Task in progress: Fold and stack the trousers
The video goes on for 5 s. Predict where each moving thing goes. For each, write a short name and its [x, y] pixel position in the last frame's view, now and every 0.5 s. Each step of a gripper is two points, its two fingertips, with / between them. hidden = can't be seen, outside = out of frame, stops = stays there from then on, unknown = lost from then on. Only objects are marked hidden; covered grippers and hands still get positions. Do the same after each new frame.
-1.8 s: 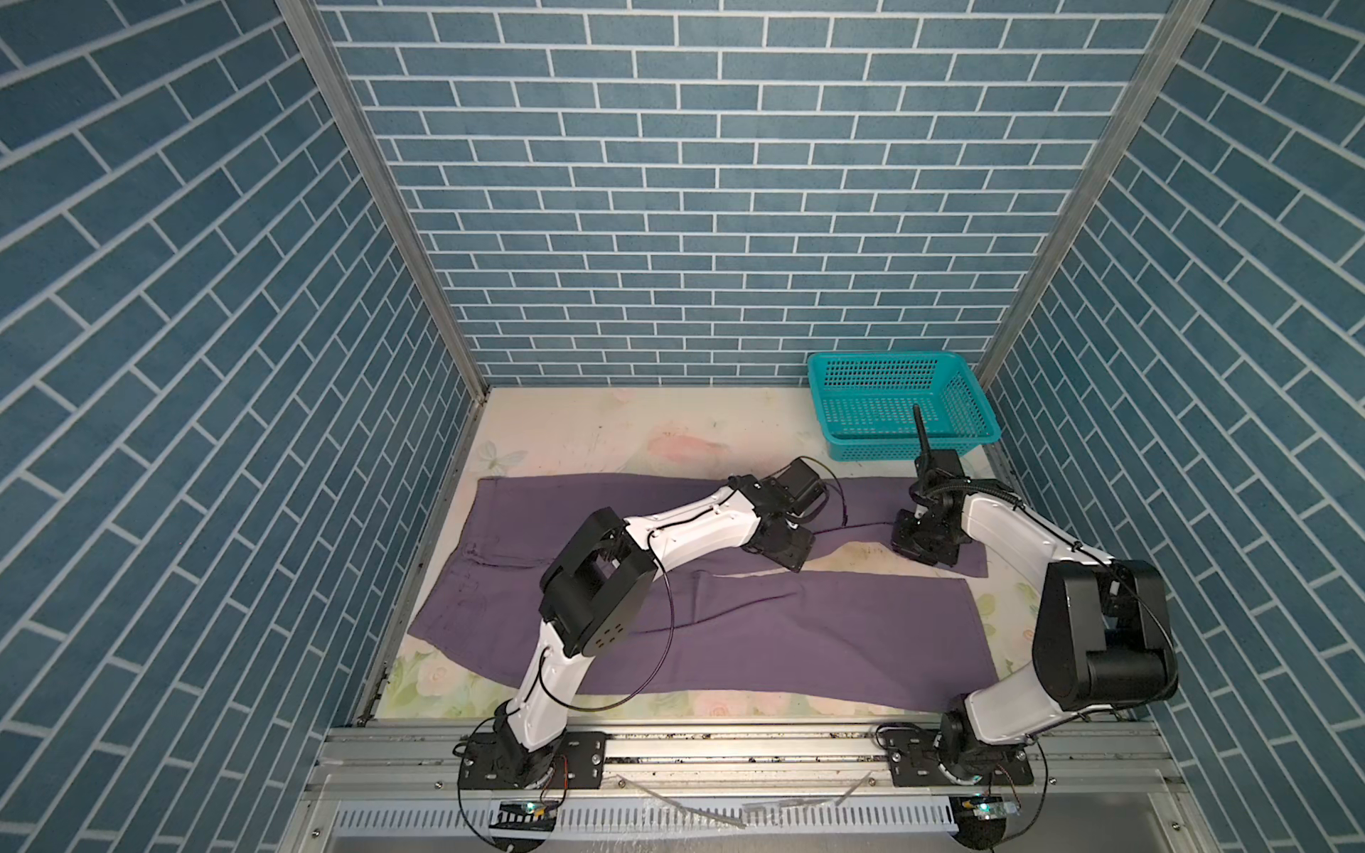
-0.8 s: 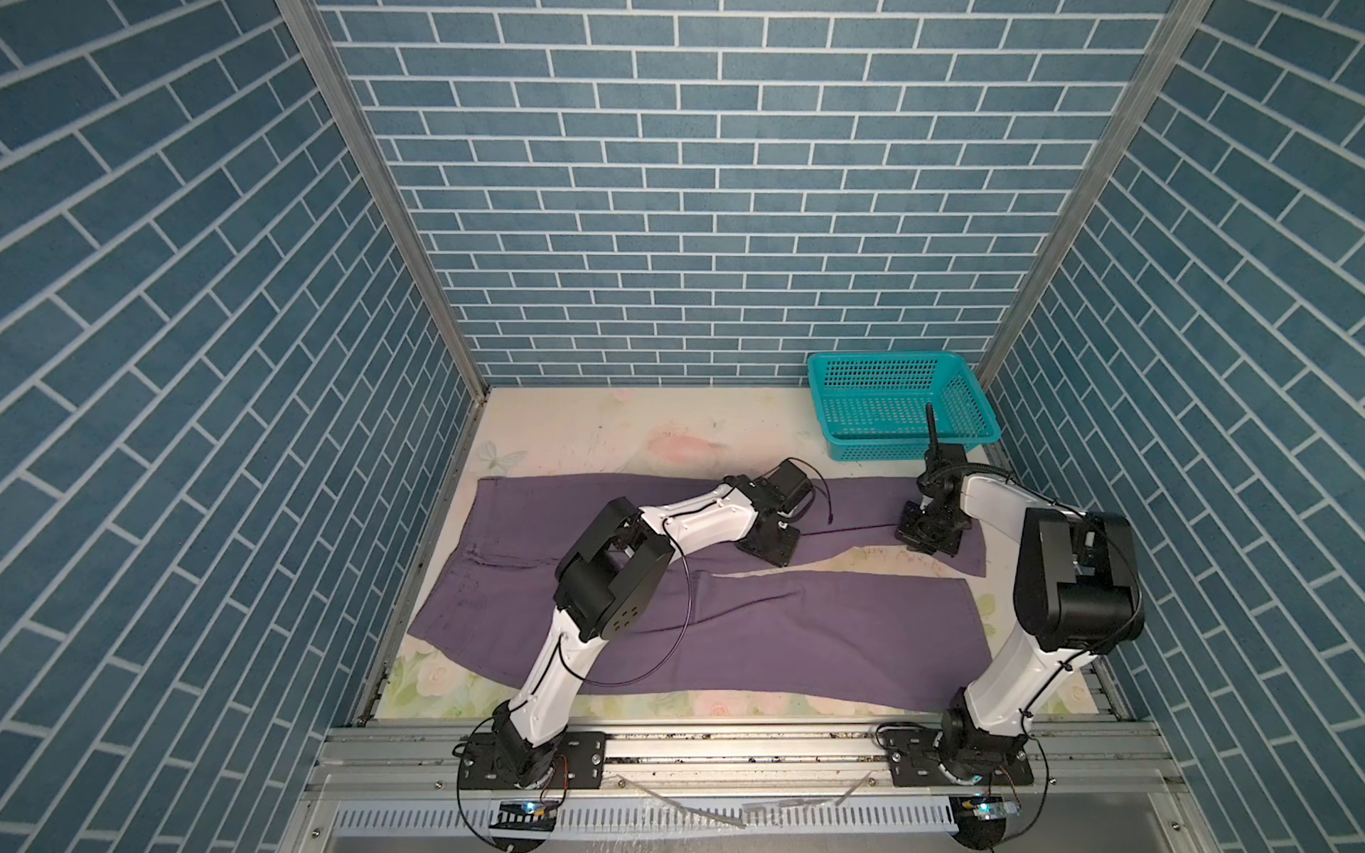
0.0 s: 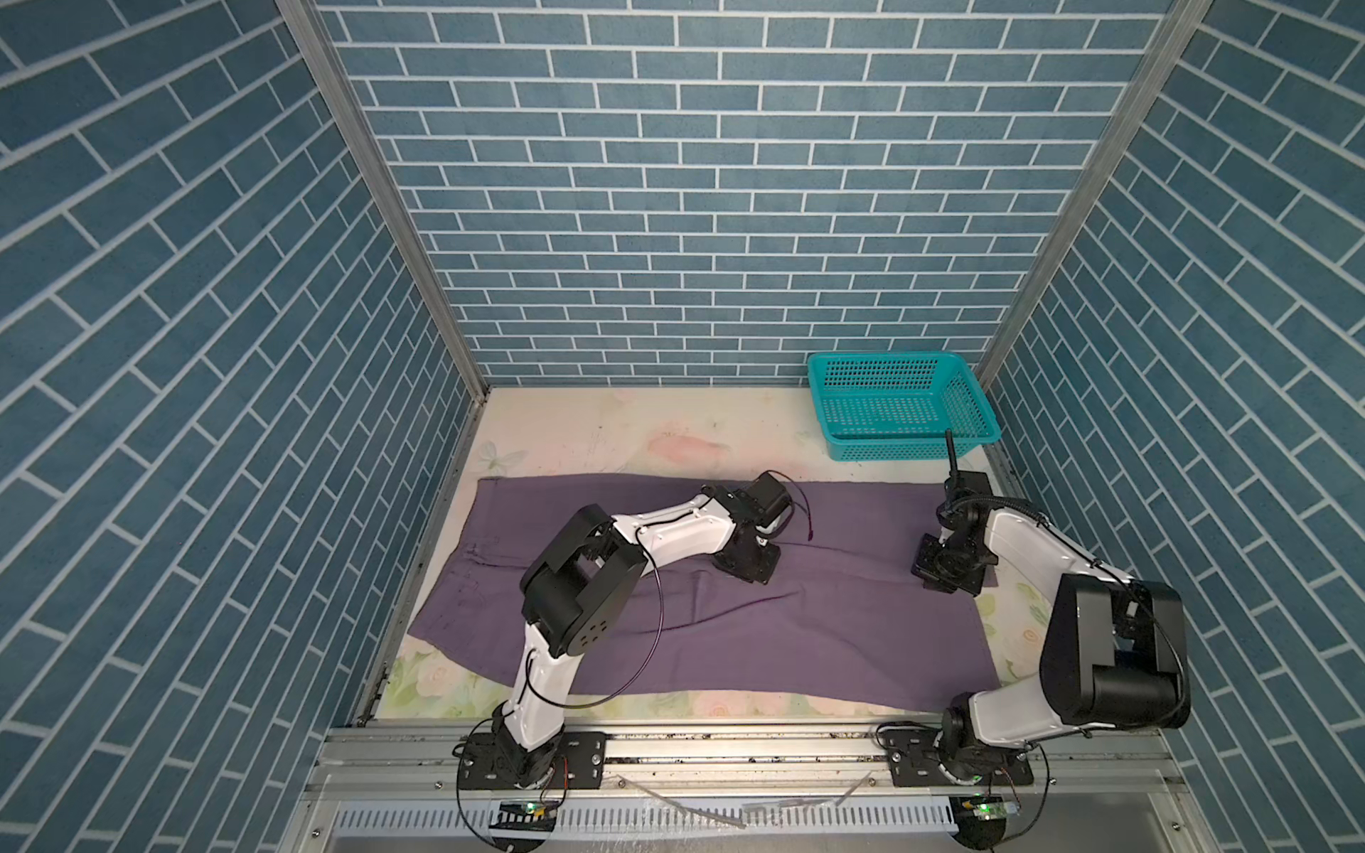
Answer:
purple trousers: [702, 593] [702, 593] [702, 593] [709, 587] [714, 586] [714, 586] [714, 585] [719, 584] [726, 584] stops
robot's left gripper: [756, 575]/[757, 575] [733, 556]/[764, 568] [636, 548]/[681, 547] [563, 557]/[613, 539] [546, 566]/[594, 543] [542, 571]/[593, 546] [530, 581]/[580, 550] [490, 646]/[538, 599] [472, 685]/[514, 634] [456, 673]/[481, 631] [469, 640]/[471, 637]
robot's right gripper: [926, 585]/[926, 585] [934, 589]/[937, 590] [943, 586]/[952, 594] [949, 555]/[960, 564] [976, 568]/[1005, 598] [1006, 622]/[1027, 681] [1005, 648]/[1006, 649] [1045, 639]/[1045, 641] stops

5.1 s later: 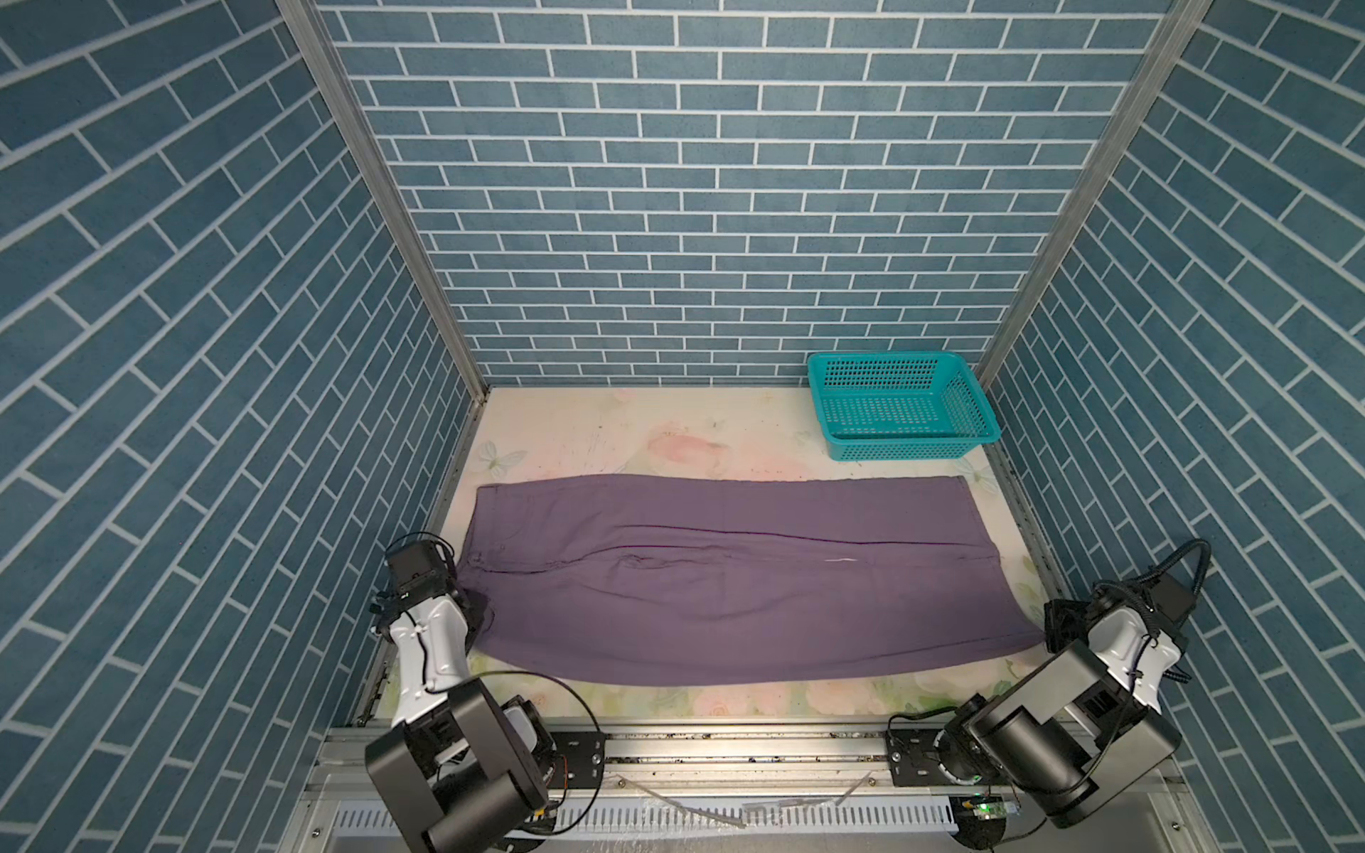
purple trousers: [732, 582] [742, 546] [729, 542] [725, 542] [729, 544] [737, 548] [738, 552] [729, 551] stops
robot's left gripper: [463, 635]/[464, 631] [411, 573]/[413, 569] [405, 551]/[407, 547] [419, 532]/[420, 529] [428, 550]/[430, 547] [413, 576]/[415, 572] [446, 562]/[448, 558] [453, 544]/[455, 541] [465, 528]/[467, 525] [457, 535]/[473, 512] [478, 484]/[489, 473]
robot's right gripper: [1049, 636]/[1049, 638] [1074, 597]/[1074, 599] [1089, 523]/[1090, 525] [1076, 511]/[1077, 513] [1081, 516]/[1082, 518] [1114, 520]/[1114, 522] [1061, 536]/[1061, 537] [1034, 509]/[1035, 511] [1021, 490]/[1022, 491] [1008, 492]/[1010, 495] [1015, 468]/[1016, 469]

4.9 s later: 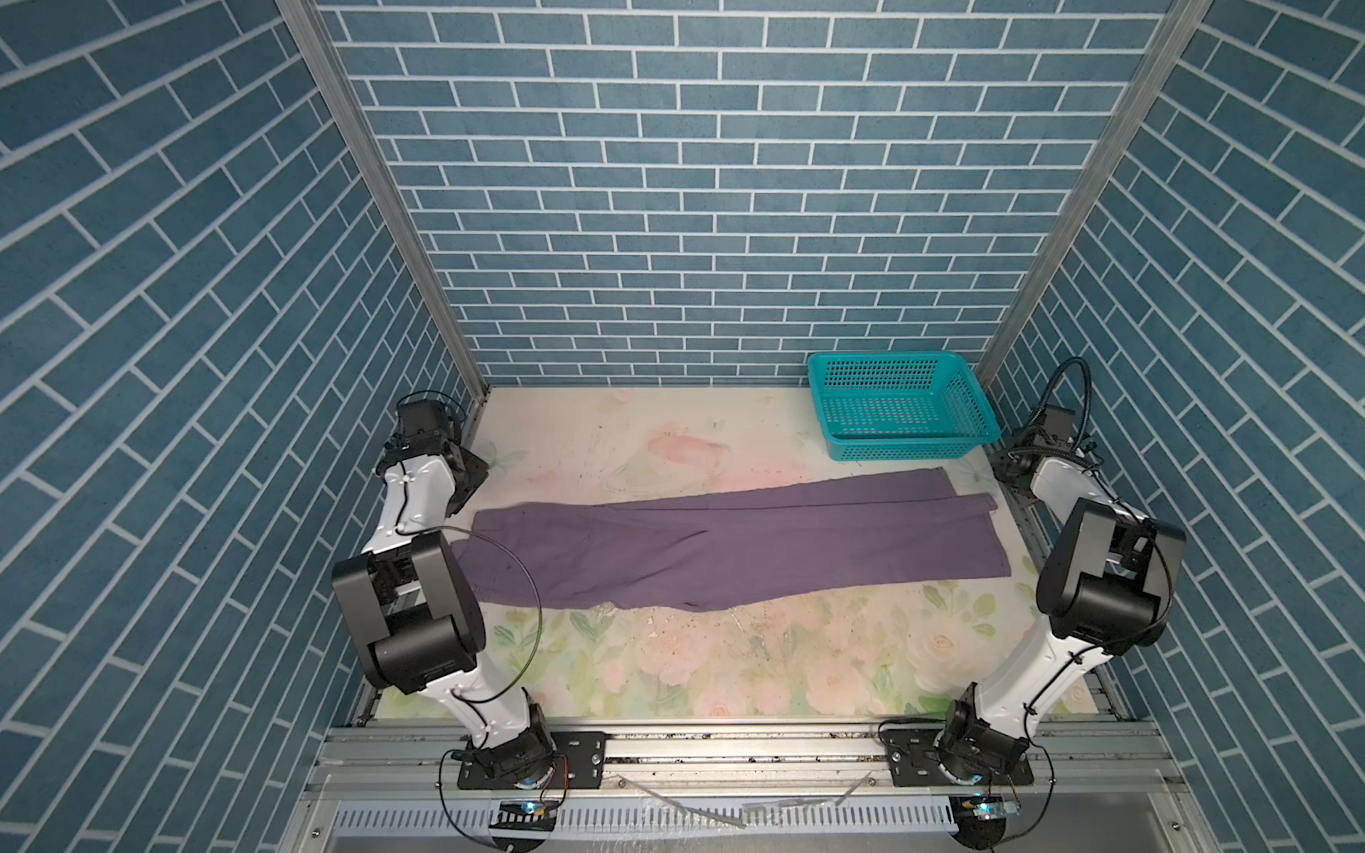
robot's left gripper: [459, 496]/[473, 479] [570, 524]/[578, 520] [592, 526]/[607, 518] [588, 497]/[612, 486] [592, 477]/[608, 470] [601, 536]/[613, 532] [617, 516]/[627, 512] [605, 461]/[623, 454] [471, 538]/[503, 514] [444, 580]/[465, 555] [462, 524]/[480, 500]
robot's right gripper: [1009, 467]/[1020, 482] [960, 498]/[960, 498] [919, 524]/[919, 524] [918, 510]/[918, 510] [926, 476]/[926, 476] [951, 504]/[951, 504] [944, 507]/[944, 507] [949, 476]/[949, 476] [937, 466]/[937, 466] [878, 481]/[878, 481] [875, 498]/[875, 498]

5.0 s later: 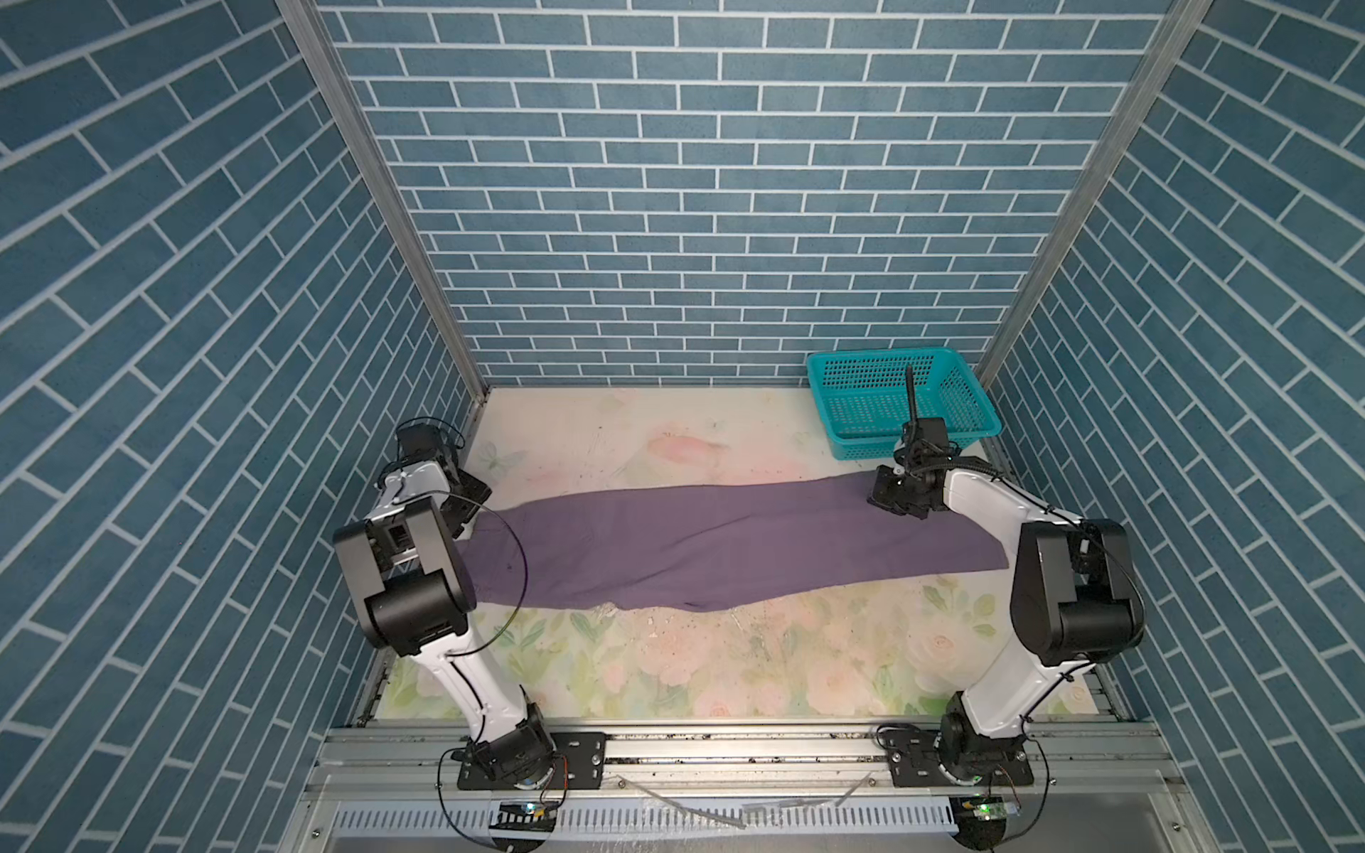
robot's left gripper: [462, 524]/[480, 500] [491, 502]/[494, 499] [471, 516]/[494, 493] [476, 526]/[499, 503] [484, 517]/[487, 514] [450, 540]/[453, 537] [445, 554]/[448, 552] [413, 556]/[451, 533] [499, 553]/[530, 540] [496, 590]/[532, 569] [493, 546]/[531, 527]
robot's right gripper: [875, 498]/[875, 498] [861, 483]/[861, 483] [860, 489]/[860, 489] [861, 490]/[861, 490] [860, 488]/[860, 488] [852, 489]/[852, 489] [855, 494]/[855, 494] [857, 500]/[857, 500] [802, 524]/[802, 524] [800, 566]/[800, 566] [825, 605]/[825, 605]

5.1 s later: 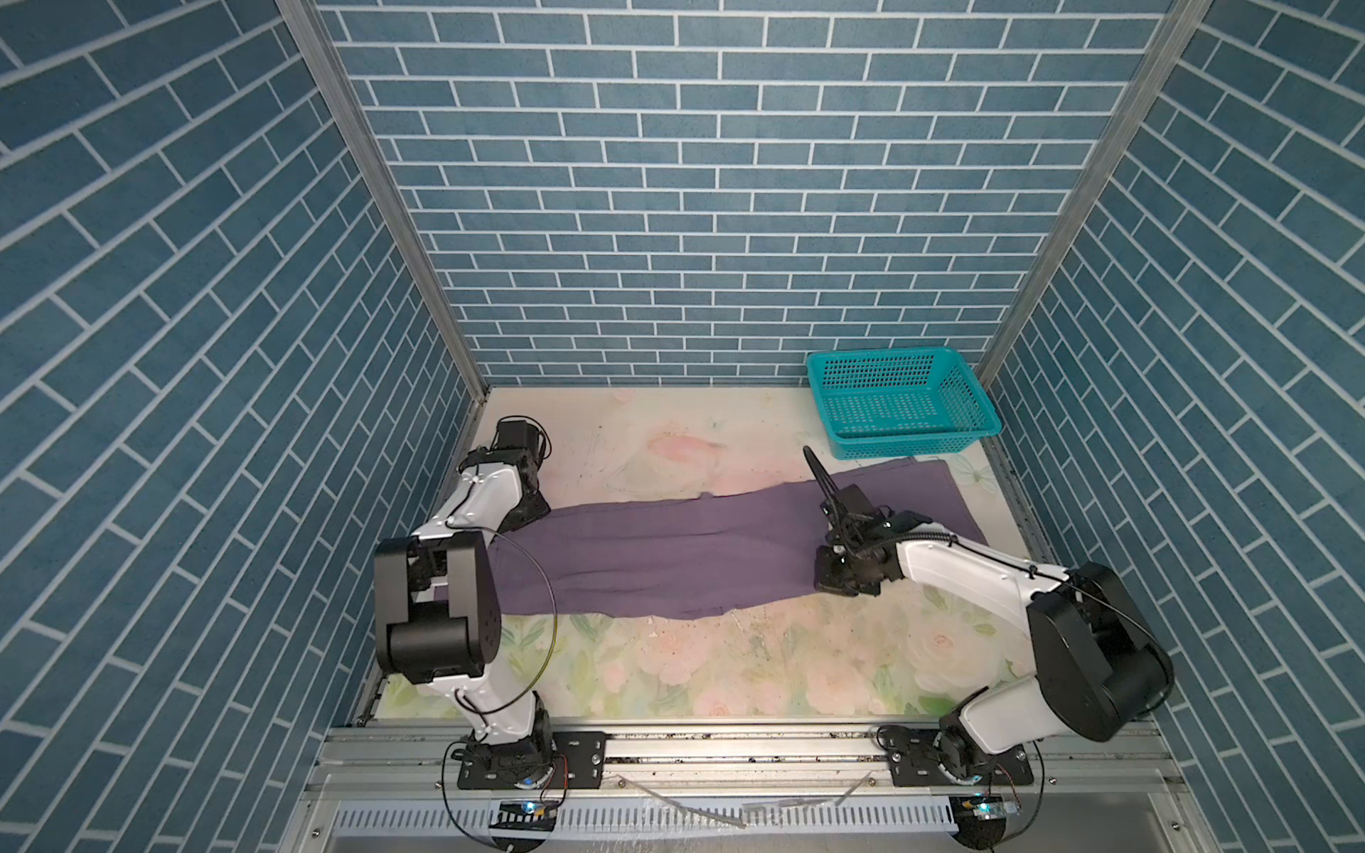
robot's left gripper: [486, 535]/[525, 516] [577, 499]/[615, 493] [629, 505]/[664, 504] [641, 513]/[656, 513] [649, 495]/[649, 495] [633, 488]/[662, 490] [591, 501]/[632, 497] [525, 600]/[560, 583] [503, 601]/[530, 580] [509, 557]/[538, 538] [700, 497]/[711, 496]
robot's right gripper: [824, 586]/[824, 586] [738, 491]/[740, 491] [715, 502]/[726, 499] [719, 497]/[721, 496] [723, 495]/[723, 495] [737, 455]/[750, 453] [913, 514]/[953, 537] [941, 546]/[972, 573] [944, 529]/[966, 548] [959, 537]/[961, 539] [979, 534]/[981, 536]

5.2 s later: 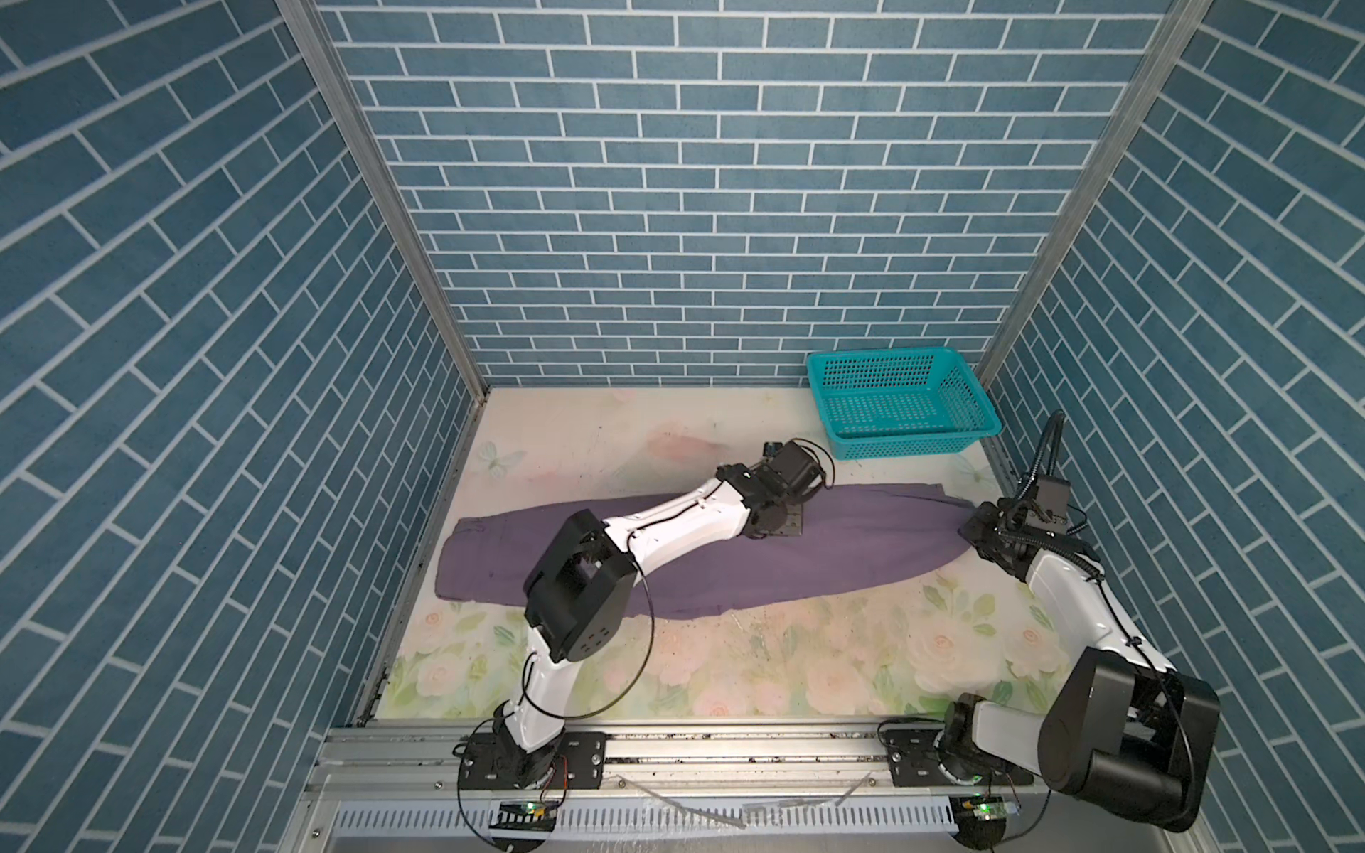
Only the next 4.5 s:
purple trousers: [702, 550] [685, 547] [662, 547] [647, 550] stops
robot's left gripper: [774, 518]/[781, 518] [822, 539]/[828, 539] [755, 512]/[772, 507] [570, 497]/[589, 479] [566, 554]/[600, 522] [646, 539]/[680, 524] [691, 536]/[691, 536] [665, 528]/[666, 528] [633, 551]/[673, 536] [657, 551]/[690, 540]
robot's right gripper: [974, 529]/[976, 531] [916, 488]/[917, 489] [861, 480]/[863, 480] [724, 512]/[726, 512] [680, 571]/[695, 561] [781, 532]/[803, 527] [796, 541]/[811, 544] [796, 543]/[811, 546] [798, 545]/[820, 550] [795, 555]/[815, 560]

